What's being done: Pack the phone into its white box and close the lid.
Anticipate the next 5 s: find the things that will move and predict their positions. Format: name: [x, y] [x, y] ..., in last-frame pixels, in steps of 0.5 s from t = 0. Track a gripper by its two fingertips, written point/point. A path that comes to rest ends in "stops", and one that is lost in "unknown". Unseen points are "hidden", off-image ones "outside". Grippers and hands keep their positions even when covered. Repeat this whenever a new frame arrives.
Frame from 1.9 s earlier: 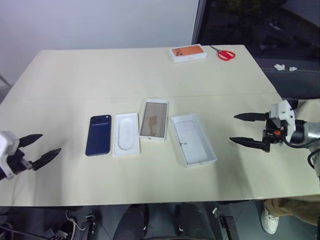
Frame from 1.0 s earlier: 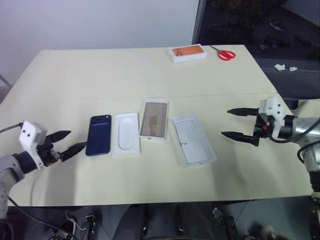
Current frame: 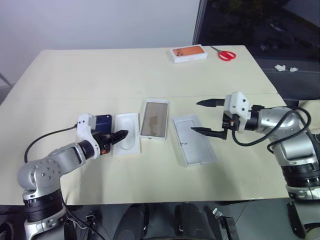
white insert tray: [126, 134] [129, 134] [130, 135] [129, 133] [125, 127] [121, 121] [108, 115] [107, 114] [116, 113] [138, 119] [151, 127]
white box base: [154, 119] [155, 119] [157, 119] [157, 119] [157, 119] [157, 119] [157, 119] [157, 121] [154, 130] stops
left gripper: [126, 132]/[129, 131] [130, 133]/[132, 130] [123, 136]/[125, 134] [119, 135]/[120, 133] [114, 129]/[115, 127] [110, 122]/[110, 121] [97, 117]/[98, 115] [96, 116]/[97, 114] [105, 115]/[106, 113] [127, 120]/[128, 118] [139, 124]/[142, 122]
right gripper: [196, 104]/[190, 128] [196, 103]/[190, 127] [196, 103]/[190, 127] [196, 103]/[190, 127] [195, 103]/[189, 127] [194, 104]/[187, 127] [161, 121]/[157, 144] [154, 136]/[152, 143] [157, 143]/[156, 148] [177, 127]/[176, 138] [183, 119]/[182, 134]

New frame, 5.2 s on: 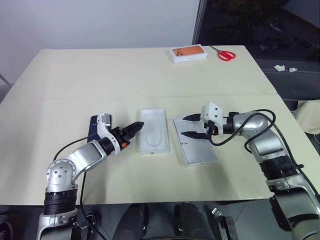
left gripper: [142, 125]/[145, 122] [133, 119]/[138, 115] [116, 120]/[121, 117] [114, 119]/[119, 117] [105, 120]/[110, 119] [88, 125]/[93, 123] [77, 133]/[80, 130] [90, 136]/[94, 132] [97, 136]/[101, 132] [101, 138]/[105, 134] [102, 142]/[104, 139]
right gripper: [182, 119]/[181, 133] [172, 116]/[169, 129] [153, 128]/[152, 131] [150, 123]/[147, 130] [145, 112]/[138, 127] [132, 112]/[125, 129] [110, 130]/[110, 133] [108, 135]/[108, 137] stops

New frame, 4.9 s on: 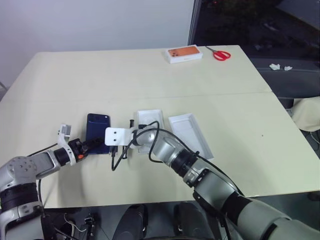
dark blue phone: [98, 134] [97, 133] [113, 129] [129, 125] [129, 119] [112, 114] [110, 117] [113, 119] [113, 119] [112, 119] [111, 117]
white insert tray: [151, 131] [150, 131] [153, 131] [156, 130] [155, 130] [155, 130] [154, 130] [154, 130] [152, 130] [147, 130] [145, 133]
white box base: [151, 132] [150, 132] [153, 132] [156, 131] [155, 131] [155, 131] [154, 131] [154, 131] [152, 131] [147, 131] [145, 135]
left gripper: [102, 142]/[104, 140] [102, 141]/[104, 139] [117, 138]/[119, 135] [132, 134]/[135, 131] [134, 127]/[136, 124] [116, 123]/[119, 120] [115, 126]/[117, 123] [117, 127]/[120, 124] [118, 127]/[121, 124] [117, 127]/[119, 124] [116, 125]/[119, 122]
right gripper: [110, 137]/[109, 139] [111, 134]/[110, 136] [134, 130]/[133, 140] [157, 125]/[156, 144] [162, 129]/[160, 153] [151, 139]/[150, 158] [151, 146]/[151, 156] [152, 146]/[151, 153] [152, 147]/[151, 152] [144, 147]/[143, 152] [142, 149]/[141, 164]

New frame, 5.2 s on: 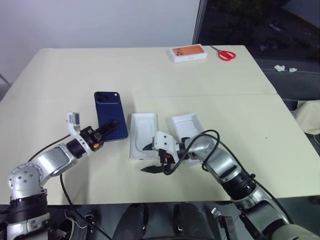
dark blue phone: [111, 116] [110, 116] [115, 119] [128, 129] [139, 134] [145, 135] stops
left gripper: [116, 125]/[118, 121] [116, 124]/[118, 121] [119, 129]/[122, 126] [131, 138]/[133, 135] [137, 140]/[142, 135] [132, 137]/[140, 131] [125, 132]/[130, 128] [123, 127]/[127, 124] [130, 132]/[133, 131] [127, 136]/[129, 135] [115, 125]/[121, 127]
right gripper: [142, 149]/[141, 170] [143, 141]/[142, 152] [148, 134]/[147, 136] [160, 123]/[159, 124] [166, 120]/[165, 121] [163, 120]/[162, 122] [156, 121]/[155, 123] [147, 124]/[147, 126] [147, 130]/[147, 132] [156, 128]/[154, 132] [167, 120]/[161, 131]

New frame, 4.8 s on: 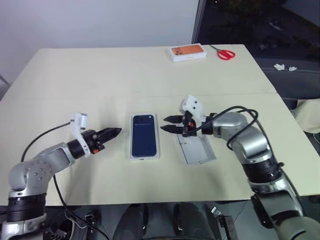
dark blue phone: [145, 136] [145, 136] [145, 136] [147, 136] [163, 138] [185, 143] [192, 145] [194, 143] [189, 142] [191, 143] [189, 141]
white box base: [145, 136] [145, 136] [145, 136] [147, 137] [163, 139] [185, 144] [192, 145] [194, 143] [190, 143] [191, 143] [189, 142]
white box lid: [194, 140] [194, 140] [193, 140] [195, 141] [206, 143] [229, 143] [233, 139] [233, 137] [231, 135] [233, 136] [230, 134]
left gripper: [118, 129]/[122, 129] [110, 119]/[119, 125] [107, 128]/[115, 131] [124, 137]/[125, 137] [148, 137]/[149, 137] [170, 141]/[171, 141] [177, 142]/[178, 143] [178, 143]/[178, 143] [164, 140]/[165, 140] [142, 110]/[155, 121] [122, 119]/[134, 129]
right gripper: [163, 119]/[160, 127] [174, 120]/[163, 137] [165, 126]/[160, 136] [163, 138]/[162, 140] [177, 142]/[177, 143] [201, 144]/[200, 145] [208, 139]/[207, 140] [205, 131]/[204, 133] [210, 138]/[209, 140] [210, 104]/[197, 121] [230, 124]/[213, 136]

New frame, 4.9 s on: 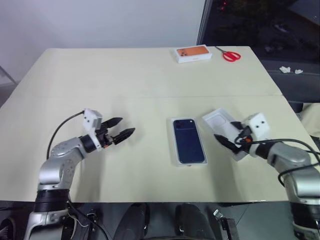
dark blue phone: [189, 141] [189, 141] [189, 141] [189, 141] [189, 141] [185, 141] [182, 140] [182, 140] [186, 140] stops
white box base: [189, 142] [189, 142] [189, 142] [189, 142] [189, 142] [185, 142] [182, 142] [182, 142] [186, 142] stops
white box lid: [230, 134] [230, 134] [231, 134] [228, 131] [211, 101] [172, 110] [159, 131] [161, 136] [161, 137] [177, 138] [182, 139]
left gripper: [123, 118]/[135, 128] [116, 121]/[128, 133] [117, 132]/[125, 150] [119, 134]/[127, 154] [119, 129]/[128, 148] [119, 122]/[131, 138] [127, 125]/[134, 134] [144, 132]/[146, 134] [151, 133]/[152, 134] [168, 129]/[169, 130] [161, 130]/[162, 131]
right gripper: [230, 122]/[214, 134] [229, 132]/[211, 143] [223, 136]/[212, 143] [220, 136]/[215, 138] [206, 104]/[204, 103] [172, 109]/[169, 106] [160, 128]/[157, 125] [161, 133]/[158, 128] [181, 127]/[178, 124] [204, 116]/[198, 128] [202, 123]/[199, 129]

